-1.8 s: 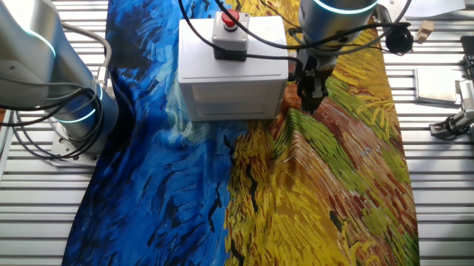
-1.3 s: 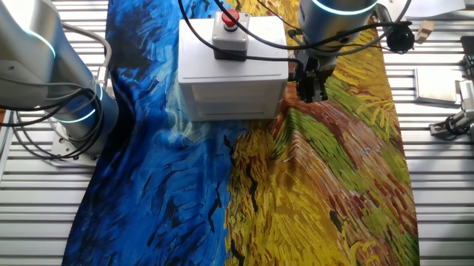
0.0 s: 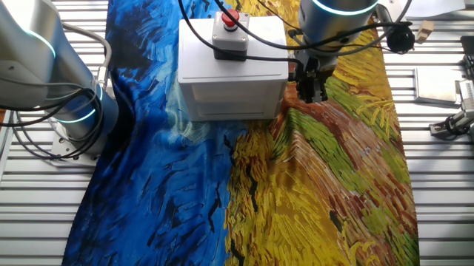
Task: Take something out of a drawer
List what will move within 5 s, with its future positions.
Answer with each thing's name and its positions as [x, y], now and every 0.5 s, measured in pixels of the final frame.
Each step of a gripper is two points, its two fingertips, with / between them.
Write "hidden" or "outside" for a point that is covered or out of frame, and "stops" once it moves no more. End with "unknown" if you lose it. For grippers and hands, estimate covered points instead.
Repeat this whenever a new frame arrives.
gripper: [302, 97]/[302, 97] [302, 97]/[302, 97] [302, 97]/[302, 97] [307, 106]/[307, 106] [318, 121]/[318, 121] [317, 121]/[317, 121] [316, 121]/[316, 121] [319, 114]/[319, 114] [321, 75]/[323, 83] [316, 57]/[316, 65] [315, 58]/[316, 64]

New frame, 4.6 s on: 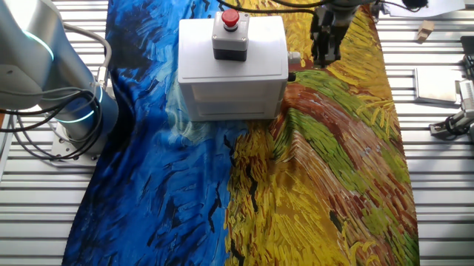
white plastic drawer cabinet: [233, 69] [233, 69] [233, 69] [233, 69] [233, 69] [233, 69] [234, 69] [237, 69] [243, 69] [248, 70] [250, 70]
white drawer with knob: [237, 61] [237, 61] [237, 61] [237, 61] [237, 61] [237, 61] [242, 61] [250, 61] [260, 61] [267, 62] [272, 61]
red emergency stop button box: [230, 36] [230, 36] [230, 36] [230, 36] [230, 36] [230, 36] [232, 36] [235, 37] [240, 37] [246, 38] [248, 38]
gripper: [315, 57]/[316, 65] [315, 59]/[316, 63] [314, 53]/[316, 59] [309, 46]/[312, 65] [299, 49]/[300, 66] [295, 52]/[296, 66] [296, 56]/[296, 64] [306, 57]/[307, 65] [320, 57]/[321, 65] [323, 57]/[325, 66] [329, 57]/[330, 65]

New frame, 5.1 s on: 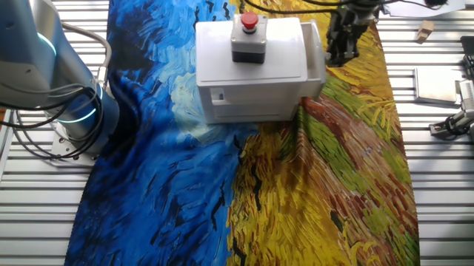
white plastic drawer cabinet: [250, 70] [254, 70] [256, 70] [257, 70] [257, 70] [258, 70] [258, 70] [258, 73] [258, 74] [263, 73] [271, 72]
white drawer with knob: [273, 61] [279, 61] [286, 61] [291, 61] [294, 61] [296, 60] [296, 60] [297, 62] [297, 63] [303, 62] [313, 61]
red emergency stop button box: [249, 38] [253, 38] [255, 38] [256, 38] [256, 38] [258, 38] [258, 38] [258, 41] [258, 43] [262, 42] [270, 41]
wooden block: hidden [298, 63] [304, 63] [308, 62] [310, 61] [312, 61] [312, 61] [312, 62] [313, 63] [318, 62] [327, 61]
blue and yellow painted cloth: [249, 139] [250, 139] [250, 139] [250, 139] [250, 139] [251, 139] [251, 139] [252, 140] [252, 141] [254, 141] [258, 140]
gripper: [331, 57]/[332, 66] [335, 57]/[337, 65] [340, 56]/[342, 65] [345, 56]/[347, 64] [348, 55]/[350, 63] [350, 54]/[352, 62] [349, 54]/[351, 62] [348, 54]/[351, 62] [349, 54]/[351, 62] [349, 54]/[351, 62] [366, 51]/[368, 60]

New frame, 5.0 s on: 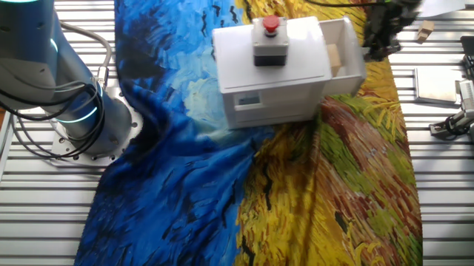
white plastic drawer cabinet: [271, 72] [280, 72] stops
red emergency stop button box: [270, 41] [280, 41] [281, 41] [281, 42] [281, 42] [280, 42] stops
gripper: [366, 51]/[368, 60] [370, 52]/[372, 60] [371, 52]/[374, 61] [370, 53]/[373, 61] [370, 53]/[373, 61] [370, 52]/[373, 60] [358, 48]/[364, 61] [357, 39]/[363, 50] [343, 45]/[344, 48] [346, 50]/[346, 50] [348, 50]/[348, 50]

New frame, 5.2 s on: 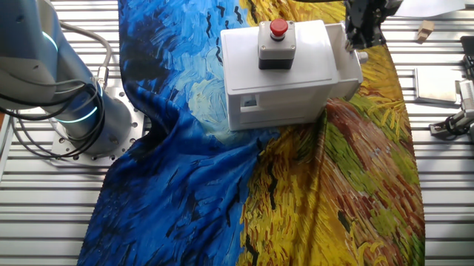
white drawer with knob: [310, 64] [310, 64] [310, 64] [316, 64] [323, 63] [330, 62] [335, 62] stops
gripper: [348, 50]/[348, 50] [341, 51]/[341, 51] [342, 51]/[342, 51] [347, 50]/[347, 50] [352, 50]/[352, 50] [363, 49]/[363, 49] [372, 46]/[372, 46] [373, 44]/[373, 44] [367, 38]/[367, 38] [355, 39]/[358, 46] [347, 33]/[358, 53]

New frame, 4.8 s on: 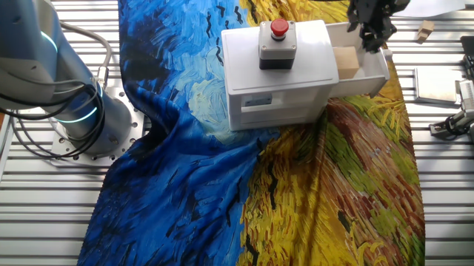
wooden block: [344, 63] [344, 63] [344, 63] [344, 63] [344, 63] [343, 62] [343, 61] [347, 55] [350, 49] [353, 42] [356, 34]
gripper: [350, 35]/[358, 51] [346, 29]/[363, 60] [341, 33]/[359, 67] [339, 42]/[353, 71] [335, 48]/[349, 74] [335, 51]/[347, 74] [335, 52]/[346, 72] [341, 45]/[352, 65] [346, 37]/[358, 58] [352, 31]/[366, 52] [351, 22]/[367, 43]

